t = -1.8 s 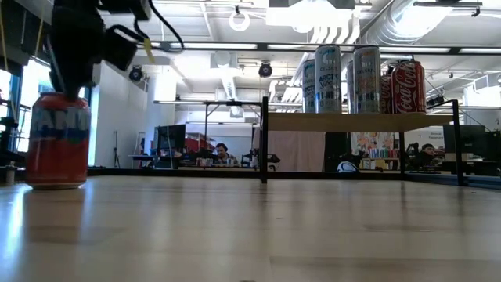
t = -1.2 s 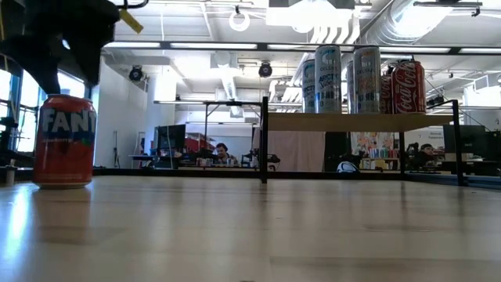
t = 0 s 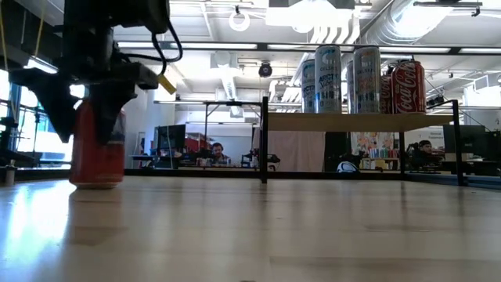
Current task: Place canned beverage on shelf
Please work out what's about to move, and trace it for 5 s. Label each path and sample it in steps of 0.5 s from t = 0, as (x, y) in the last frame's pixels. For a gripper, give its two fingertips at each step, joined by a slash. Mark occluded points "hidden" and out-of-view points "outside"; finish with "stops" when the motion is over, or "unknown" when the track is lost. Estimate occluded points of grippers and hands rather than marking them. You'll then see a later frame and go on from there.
red Fanta can: (98, 143) (110, 144) (112, 144) (113, 144) (114, 144) (110, 144) (105, 144) (100, 144) (95, 144) (90, 144) (85, 143)
robot's left gripper: (69, 144)/(101, 145) (74, 139)/(114, 137) (90, 134)/(134, 129) (90, 115)/(134, 106) (96, 119)/(137, 109) (89, 137)/(128, 135) (91, 138)/(117, 135) (80, 136)/(78, 133) (107, 138)/(85, 137) (112, 139)/(79, 136) (106, 139)/(66, 133)

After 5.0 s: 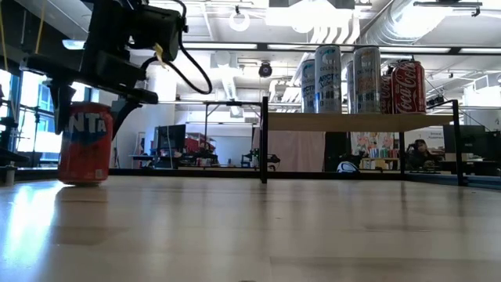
robot's left gripper: (106, 139)/(66, 133) (115, 140)/(76, 136) (111, 141)/(72, 134) (116, 141)/(68, 134) (116, 114)/(67, 99) (99, 85)/(56, 64) (112, 69)/(140, 48) (107, 89)/(158, 68) (43, 65)/(117, 53) (40, 90)/(108, 95) (45, 110)/(117, 113)

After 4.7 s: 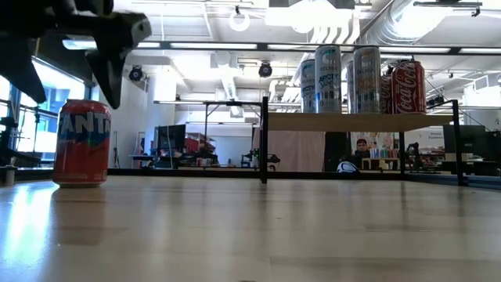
robot's left gripper: (46, 100)/(114, 106) (51, 110)/(122, 111) (61, 103)/(130, 102) (50, 67)/(118, 57) (81, 33)/(131, 3) (83, 19)/outside (80, 17)/outside (80, 17)/outside (80, 18)/outside (80, 20)/outside (77, 18)/outside

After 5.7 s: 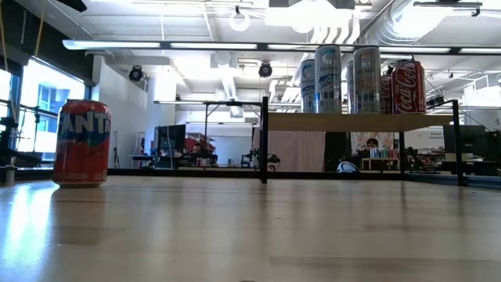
robot's left gripper: (87, 9)/outside (84, 11)/outside (75, 34)/outside (64, 45)/(112, 10) (90, 56)/(141, 35) (97, 82)/(146, 59) (76, 82)/(129, 46) (35, 93)/(94, 78) (49, 118)/(102, 110) (74, 135)/(120, 122) (76, 143)/(116, 132)

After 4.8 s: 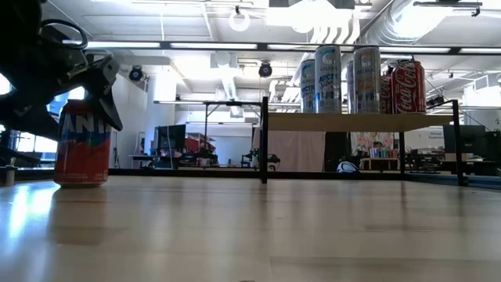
red Fanta can: (83, 143) (85, 142) (81, 114) (137, 63) (178, 64) (220, 65) (251, 62) (273, 64) (276, 66) (276, 74) (284, 84)
robot's left gripper: (75, 142)/(119, 129) (83, 141)/(113, 132) (85, 113)/(115, 104) (141, 60)/(163, 54) (185, 53)/(205, 46) (220, 64)/(237, 57) (252, 57)/(267, 52) (274, 62)/(288, 56) (276, 64)/(290, 59) (276, 70)/(290, 64) (285, 80)/(298, 73)

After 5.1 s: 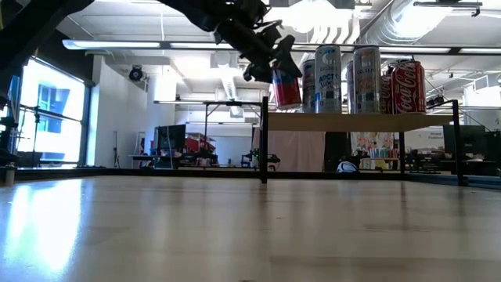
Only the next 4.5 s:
red Fanta can: (286, 86) (283, 88) (282, 92) (281, 96) stops
robot's left gripper: (284, 82)/(298, 75) (281, 85)/(295, 79) (280, 91)/(294, 85) (282, 94)/(295, 89) stops

